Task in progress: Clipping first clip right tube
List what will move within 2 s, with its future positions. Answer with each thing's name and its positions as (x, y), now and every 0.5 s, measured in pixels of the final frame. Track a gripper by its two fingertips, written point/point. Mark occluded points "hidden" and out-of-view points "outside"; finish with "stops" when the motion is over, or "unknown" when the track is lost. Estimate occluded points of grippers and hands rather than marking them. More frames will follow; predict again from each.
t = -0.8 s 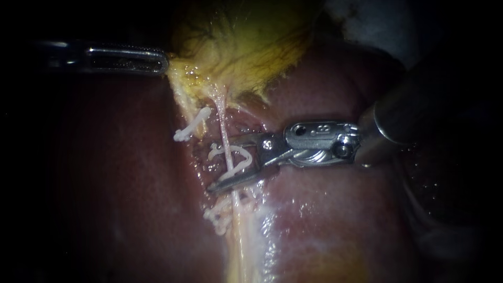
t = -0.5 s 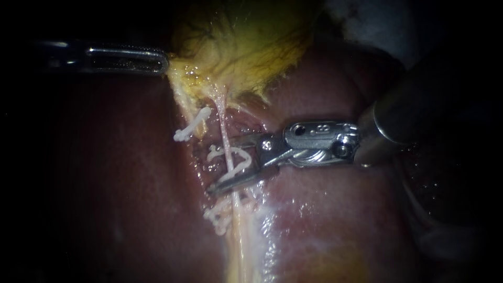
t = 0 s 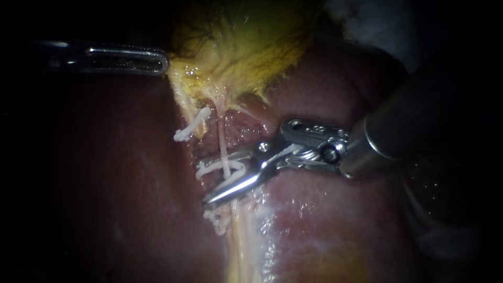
white plastic surgical clip: (222, 177) (225, 190) (227, 203) (230, 213) (231, 212)
right gripper: (204, 204)/(197, 165) (206, 216)/(199, 183) (208, 227)/(201, 200) (210, 235)/(202, 216) (210, 231)/(204, 221)

